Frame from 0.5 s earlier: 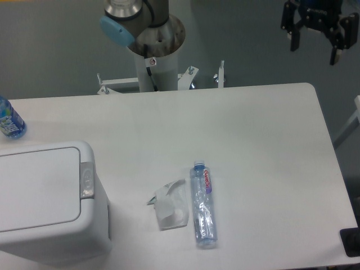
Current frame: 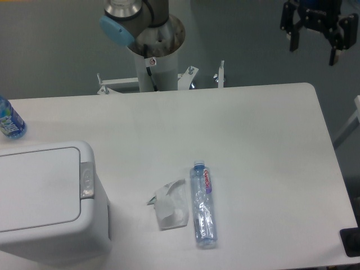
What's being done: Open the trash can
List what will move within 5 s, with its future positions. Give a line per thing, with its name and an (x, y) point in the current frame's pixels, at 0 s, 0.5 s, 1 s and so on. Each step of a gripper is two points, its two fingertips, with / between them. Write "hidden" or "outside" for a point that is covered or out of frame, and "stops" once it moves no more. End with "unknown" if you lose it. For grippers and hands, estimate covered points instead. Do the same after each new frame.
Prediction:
gripper: (336, 61)/(298, 49) (330, 79)/(286, 72) (301, 108)/(253, 106) (241, 135)/(195, 135) (185, 165)/(139, 163) (156, 179)/(109, 180) (144, 182)/(98, 183) (137, 183)/(91, 183) (134, 185)/(88, 186) stops

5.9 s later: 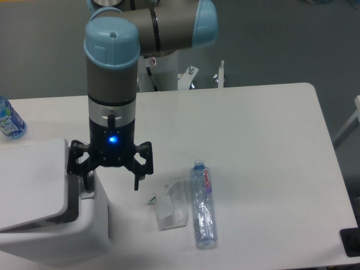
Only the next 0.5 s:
gripper: (135, 188)/(89, 188) (146, 180)/(97, 180)

